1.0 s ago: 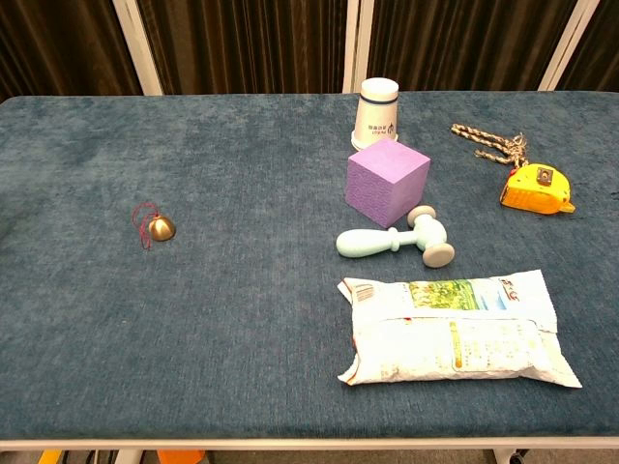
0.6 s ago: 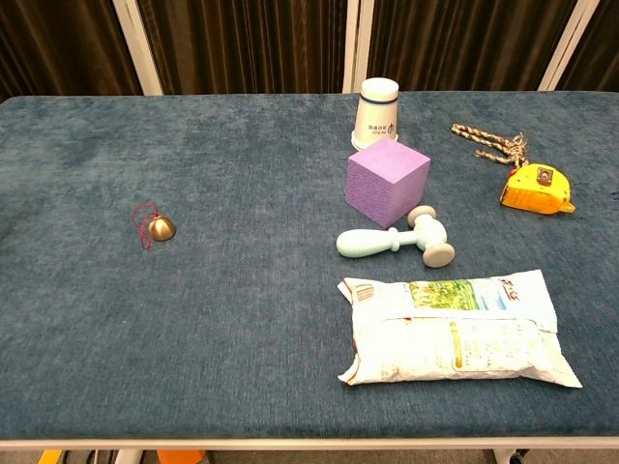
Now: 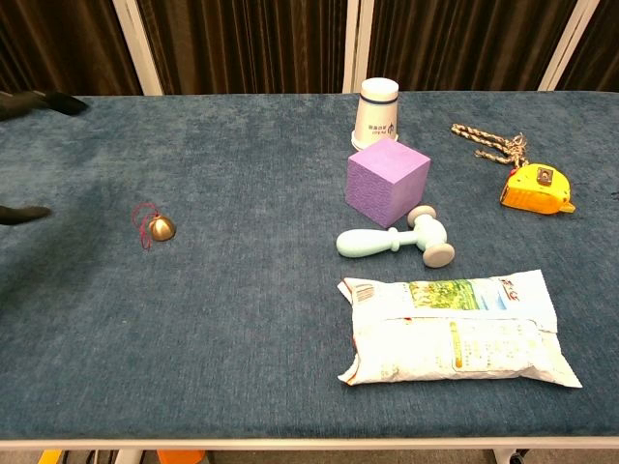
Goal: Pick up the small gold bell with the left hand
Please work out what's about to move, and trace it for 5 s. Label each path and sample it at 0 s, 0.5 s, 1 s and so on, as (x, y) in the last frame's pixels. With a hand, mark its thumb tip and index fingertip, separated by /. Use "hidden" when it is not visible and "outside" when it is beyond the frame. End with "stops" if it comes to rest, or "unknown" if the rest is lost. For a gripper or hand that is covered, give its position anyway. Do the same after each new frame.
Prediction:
small gold bell with red string: (161, 228) (161, 228) (161, 228) (161, 228) (161, 230) (161, 230) (161, 230) (161, 230) (160, 219) (138, 178) (137, 191)
left robot hand: (49, 212)/(85, 109) (139, 237)/(177, 149) (155, 243)/(183, 191) (154, 227)/(168, 208) (154, 224)/(161, 214) (156, 222)/(161, 215) (157, 224)/(158, 217) (157, 222)/(157, 216) (155, 212)/(155, 205) (133, 169)/(130, 163) (136, 181)/(132, 176)

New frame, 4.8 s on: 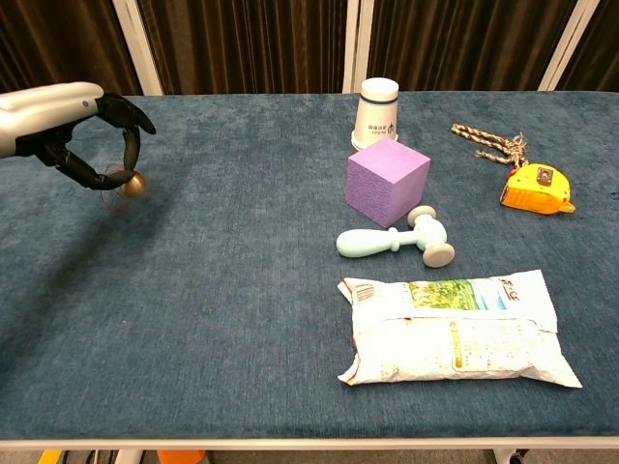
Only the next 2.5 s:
small gold bell with red string: (133, 185) (143, 201) (144, 200) (148, 204) (156, 212) (156, 212)
left robot hand: (133, 174)/(129, 169) (142, 190)/(138, 186) (144, 189)/(140, 185) (147, 194)/(143, 189) (153, 203)/(156, 198) (136, 181)/(163, 112)

